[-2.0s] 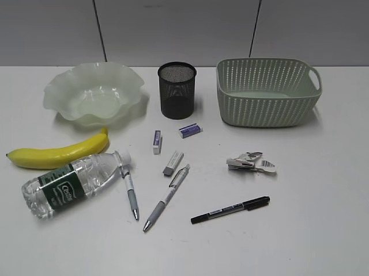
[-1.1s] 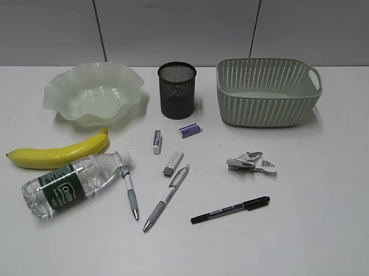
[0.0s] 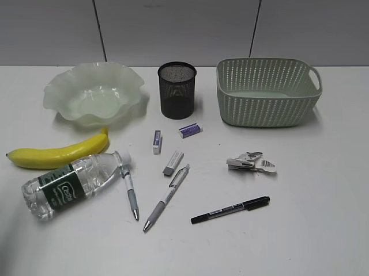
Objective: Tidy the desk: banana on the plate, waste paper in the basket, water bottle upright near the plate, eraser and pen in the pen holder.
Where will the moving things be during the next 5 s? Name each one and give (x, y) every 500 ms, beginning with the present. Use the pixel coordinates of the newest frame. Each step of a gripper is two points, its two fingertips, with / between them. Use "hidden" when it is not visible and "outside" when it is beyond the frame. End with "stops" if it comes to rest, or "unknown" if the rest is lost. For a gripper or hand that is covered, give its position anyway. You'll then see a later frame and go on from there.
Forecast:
yellow banana: (60, 154) (60, 154) (60, 154) (53, 143) (46, 132) (44, 81) (68, 48) (95, 67) (100, 80) (100, 93) (84, 84)
pale green wavy plate: (93, 93) (93, 93) (93, 93) (93, 89) (92, 85) (91, 83) (91, 83) (91, 83) (88, 86) (80, 94) (78, 97)
robot's left gripper: outside outside (27, 137)/(40, 153) (41, 147)/(49, 167) (41, 148)/(45, 161) (37, 89)/(47, 101) (62, 47)/(76, 57) (96, 75)/(107, 82) (95, 78)/(105, 86) (97, 104)/(105, 112) (81, 82)/(92, 90)

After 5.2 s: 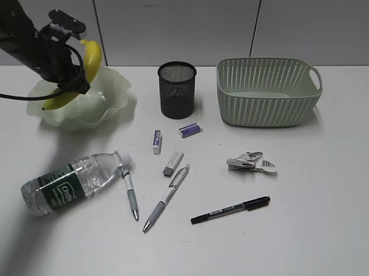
yellow banana: (77, 79) (98, 95) stops
crumpled waste paper: (251, 163) (251, 163) (251, 163) (251, 163) (251, 163) (251, 163) (251, 163) (250, 163) (250, 162) (248, 141) (244, 82)
robot's left gripper: (75, 83)/(86, 91) (66, 65)/(86, 76) outside outside outside outside stops
robot's right gripper: outside outside outside outside outside outside outside (285, 142)/(299, 125) (242, 164)/(255, 146) (242, 168)/(245, 163) (239, 99)/(240, 99)

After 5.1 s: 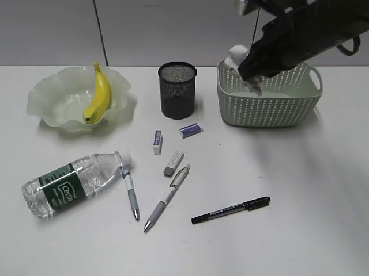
robot's left gripper: outside outside outside outside outside outside outside (2, 138)/(27, 153) (68, 144)/(84, 165) (77, 156)/(93, 177) (82, 164)/(97, 184)
robot's right gripper: (249, 69)/(249, 69) (263, 59)/(276, 55) (263, 67)/(285, 61) (352, 109)/outside outside outside stops

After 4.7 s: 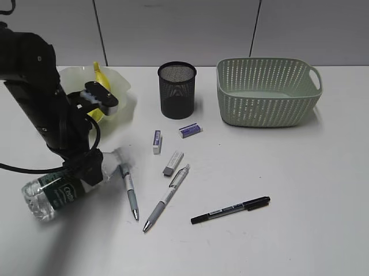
clear water bottle with green label: (73, 183) (72, 183) (73, 192) (59, 159) (24, 108) (27, 82) (48, 106) (73, 134) (81, 138) stops
robot's left gripper: (79, 160)/(95, 181) (81, 169)/(95, 186) (82, 179)/(98, 193) (71, 138)/(91, 153) (11, 87)/(44, 93) (8, 45)/(42, 47) (36, 88)/(66, 96) (71, 116)/(96, 123) (79, 123)/(104, 130) (77, 125)/(103, 133) (76, 124)/(104, 133)

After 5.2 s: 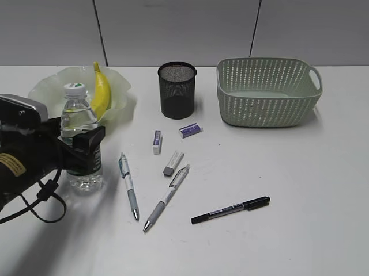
clear water bottle with green label: (81, 140) (83, 139) (82, 136) (82, 132) (85, 126) (89, 127) (88, 135) (84, 141) (80, 146) (76, 151) (68, 148)
robot's left gripper: (76, 124)/(104, 133) (76, 123)/(104, 132) (73, 129)/(98, 137) (73, 129)/(98, 136) (79, 103)/(104, 111) (84, 116)/(108, 125) (82, 124)/(107, 133) (80, 130)/(105, 140) (79, 132)/(105, 142) (69, 141)/(96, 152) (58, 136)/(87, 147)

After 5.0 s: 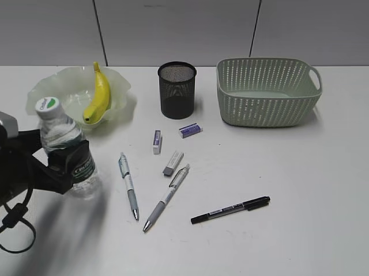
clear water bottle with green label: (68, 148) (69, 147) (75, 152) stops
robot's left gripper: (58, 136)/(87, 147) (59, 138)/(88, 149) (61, 125)/(95, 136) (23, 72)/(61, 79) outside outside outside stops
robot's right gripper: outside outside outside outside outside outside outside (305, 129)/(333, 124) (176, 139)/(203, 141) (153, 180)/(178, 183) (159, 197)/(180, 201)

